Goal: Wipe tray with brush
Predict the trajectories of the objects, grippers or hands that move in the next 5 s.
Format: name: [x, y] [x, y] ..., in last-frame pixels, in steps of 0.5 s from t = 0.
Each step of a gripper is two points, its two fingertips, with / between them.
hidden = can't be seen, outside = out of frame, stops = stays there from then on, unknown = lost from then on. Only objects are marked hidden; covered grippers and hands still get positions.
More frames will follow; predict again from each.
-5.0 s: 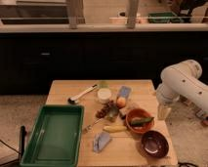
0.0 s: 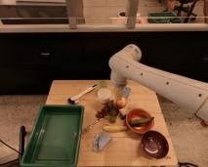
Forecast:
robot's right gripper: [118, 101]/[112, 80] [113, 98]/[108, 78] [108, 95]/[103, 75] [102, 95]/[98, 75] [98, 95]/[95, 75] [95, 94]/[93, 75] [94, 94]/[92, 76] [92, 93]/[92, 76] [92, 93]/[92, 76] [91, 94]/[92, 77] [91, 94]/[93, 79]

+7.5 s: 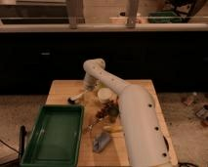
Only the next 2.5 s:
white dish brush: [82, 95] [81, 95] [80, 95] [78, 95] [78, 90] [78, 85]
robot's right gripper: [86, 104]/[85, 89] [85, 102]/[85, 93] [84, 98]/[84, 97] [82, 96]/[82, 95] [82, 92]/[81, 91] [81, 87]/[81, 86]

